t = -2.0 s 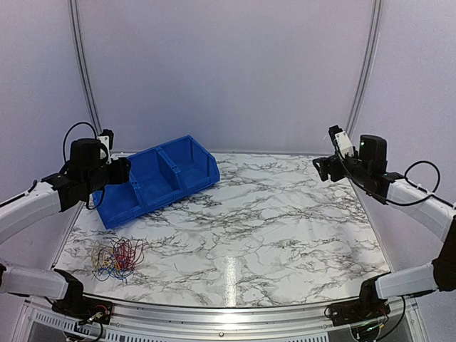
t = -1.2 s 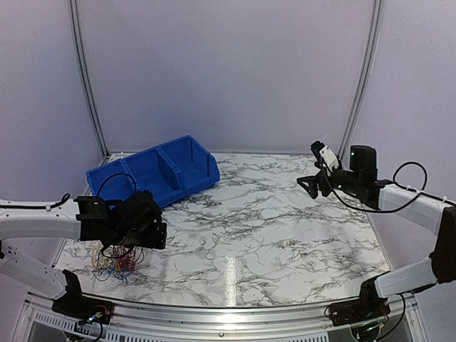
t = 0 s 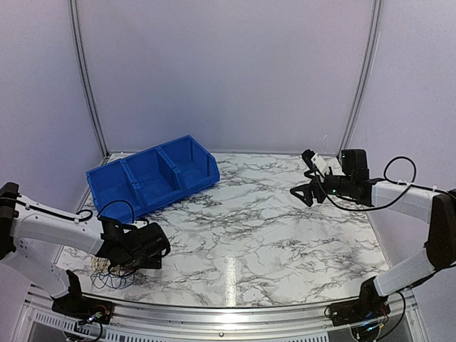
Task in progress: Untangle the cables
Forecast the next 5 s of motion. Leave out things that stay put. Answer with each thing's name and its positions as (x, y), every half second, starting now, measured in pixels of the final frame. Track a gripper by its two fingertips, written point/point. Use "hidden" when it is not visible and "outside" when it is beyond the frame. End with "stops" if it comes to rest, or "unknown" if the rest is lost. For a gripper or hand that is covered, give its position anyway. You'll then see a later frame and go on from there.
red cable bundle: (133, 257) (153, 255) (157, 255) (157, 255) (157, 255) (178, 256) (211, 259) (231, 260) stops
blue cable bundle: (113, 271) (113, 271) (113, 271) (113, 271) (114, 271) (143, 271) (180, 272) (202, 272) stops
yellow cable: (104, 261) (105, 261) (106, 261) (108, 262) (109, 262) (142, 260) (183, 257) (207, 255) (207, 255) (207, 255) (201, 251)
yellow cable: (106, 262) (107, 263) (109, 263) (110, 264) (112, 265) (145, 263) (184, 260) (208, 259) stops
robot's left gripper: (135, 256)/(158, 257) (162, 243)/(192, 249) (120, 211)/(154, 212) (99, 235)/(129, 229) (92, 266)/(116, 254) (137, 256)/(152, 250) (200, 250)/(220, 249) (177, 233)/(195, 231) (192, 242)/(206, 244) (203, 238)/(203, 238) (192, 239)/(192, 239)
robot's right gripper: (291, 191)/(304, 175) (291, 191)/(304, 175) (291, 195)/(303, 179) (289, 195)/(300, 179) (287, 199)/(298, 183) (286, 199)/(296, 184) (278, 208)/(284, 191) (239, 241)/(239, 217) (233, 254)/(231, 230) (231, 255)/(229, 232) (218, 268)/(216, 249)

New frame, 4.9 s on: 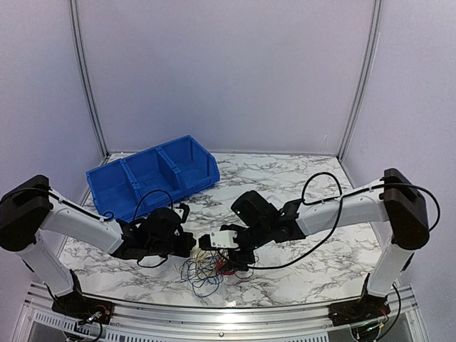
red cable bundle: (230, 261) (229, 262) (229, 262) (232, 258) (242, 249) (247, 244) stops
blue cable bundle: (202, 272) (197, 270) (197, 269) (200, 268) (206, 258) (209, 250) (210, 252) (210, 252) (210, 251) (212, 248) (214, 249)
yellow cable: (204, 256) (192, 235) (184, 190) (182, 140) (165, 110) (130, 94) (169, 169) (158, 177) (162, 183) (194, 177) (208, 170)
yellow cable: (206, 259) (200, 257) (198, 252) (199, 247) (204, 241) (207, 236) (207, 236) (207, 236) (208, 236) (211, 232) (215, 230)
robot's left gripper: (195, 242)/(195, 242) (176, 205)/(177, 205) (164, 141)/(164, 141) (166, 76)/(166, 76) (140, 32)/(141, 32) (85, 3)/(85, 3) (156, 135)/(156, 135) (138, 138)/(138, 138) (131, 144)/(142, 142) (157, 199)/(174, 203) (207, 216)/(221, 222)
robot's right gripper: (220, 269)/(217, 244) (217, 262)/(217, 260) (216, 262)/(216, 261) (218, 259)/(218, 258) (230, 245)/(230, 245) (233, 242)/(233, 241) (230, 231)/(231, 213) (212, 237)/(211, 216) (199, 217)/(199, 217) (199, 134)/(199, 133) (203, 119)/(203, 118)

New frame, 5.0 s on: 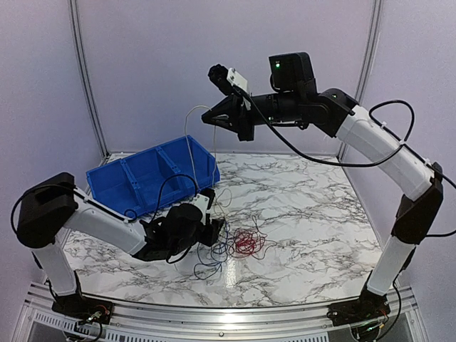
red cable bundle: (249, 244) (259, 247) stops
blue cable bundle: (214, 249) (219, 251) (225, 249) stops
yellow cable: (208, 170) (232, 86) (255, 105) (232, 153) (228, 187) (226, 198) (225, 203) (214, 189) (147, 145) (105, 118) (122, 129)
yellow cable: (215, 230) (219, 231) (222, 228) (224, 226) stops
robot's left gripper: (209, 217)/(223, 222) (232, 230)/(242, 233) (229, 215)/(241, 219) (198, 179)/(211, 182) (206, 149)/(223, 159) (209, 158)/(224, 170) (199, 157)/(212, 169) (194, 153)/(195, 153) (114, 86)/(115, 86) (81, 52)/(81, 52) (90, 70)/(90, 70)
robot's right gripper: (205, 118)/(205, 118) (246, 22)/(246, 22) (251, 25)/(251, 25) (237, 113)/(237, 113) (229, 138)/(229, 137) (224, 154)/(224, 153) (224, 159)/(224, 159) (232, 183)/(232, 168) (249, 221)/(251, 207) (247, 218)/(249, 205) (247, 224)/(249, 211)

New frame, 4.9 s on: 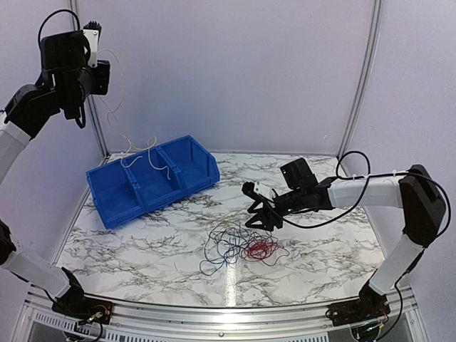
yellow cable: (128, 128) (99, 133) (112, 171) (116, 183) (118, 193) (118, 195) (118, 196) (118, 196) (118, 196) (118, 196) hidden
robot's left gripper: (93, 69)/(93, 69) (78, 80)/(78, 80) (88, 129)/(88, 129) (102, 167)/(102, 167) (105, 185)/(105, 185) (96, 174)/(109, 173) (96, 152)/(120, 149) (108, 146)/(135, 145) (133, 161)/(147, 164) (144, 167)/(158, 171) (186, 208)/(200, 210)
robot's right gripper: (247, 225)/(249, 211) (249, 219)/(251, 205) (249, 219)/(252, 205) (250, 220)/(252, 205) (250, 220)/(253, 206) (250, 221)/(253, 206) (249, 217)/(252, 204) (229, 205)/(234, 196) (224, 216)/(227, 211) (226, 206)/(226, 206) (243, 218)/(245, 210)

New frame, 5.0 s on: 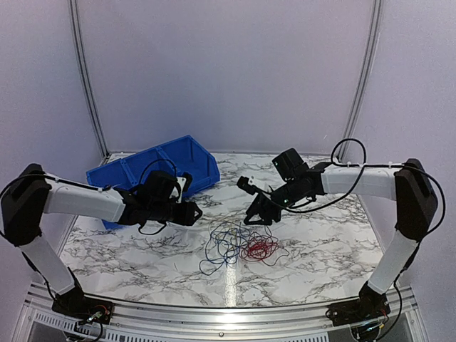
red cable bundle: (260, 248) (260, 248) (260, 248) (264, 251) (253, 252) stops
blue cable bundle: (224, 247) (224, 247) (224, 247) (224, 235) (219, 219) (216, 215) (219, 238) (223, 239) (224, 239) stops
yellow cable: (222, 224) (222, 224) (223, 224) (212, 187) (199, 145) (188, 115) (214, 172) (223, 178) (226, 177) (218, 159) (173, 79)
robot's left gripper: (188, 211)/(201, 214) (206, 216)/(218, 218) (214, 219)/(214, 219) (201, 159)/(201, 159) (183, 102)/(183, 102) (170, 60)/(170, 60) (213, 152)/(213, 152) (215, 150)/(215, 150) (219, 151)/(220, 151) (216, 137)/(216, 137) (135, 50)/(135, 50)
robot's right gripper: (245, 222)/(247, 213) (249, 227)/(250, 217) (250, 228)/(252, 217) (249, 242)/(251, 229) (245, 234)/(246, 233) (246, 233)/(246, 233) (259, 205)/(263, 188) (250, 221)/(252, 202) (238, 226)/(242, 207) (236, 222)/(236, 222) (238, 232)/(238, 232)

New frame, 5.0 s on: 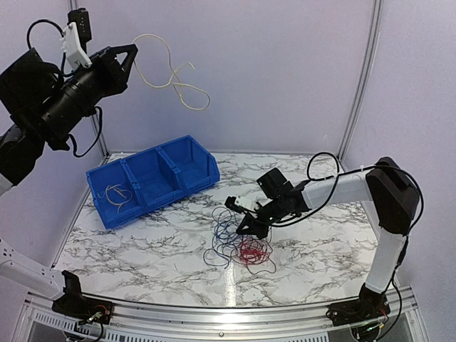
yellow cable: (173, 77) (164, 127) (143, 159) (122, 178) (114, 185) (116, 194) (117, 199) stops
robot's left gripper: (137, 49)/(137, 49) (145, 87)/(145, 87) (125, 128)/(125, 128) (97, 145)/(97, 145) (87, 151)/(87, 151) (101, 175)/(101, 175) (106, 183)/(109, 182) (90, 165)/(103, 162) (120, 157)/(130, 158) (186, 201)/(196, 206) (210, 230)/(218, 233)
robot's right gripper: (238, 232)/(238, 232) (239, 234)/(242, 224) (245, 216)/(250, 198) (247, 216)/(252, 199) (247, 217)/(252, 199) (247, 222)/(251, 205) (247, 227)/(251, 210) (248, 228)/(252, 211) (248, 228)/(252, 211) (249, 229)/(252, 213) (248, 232)/(251, 216)

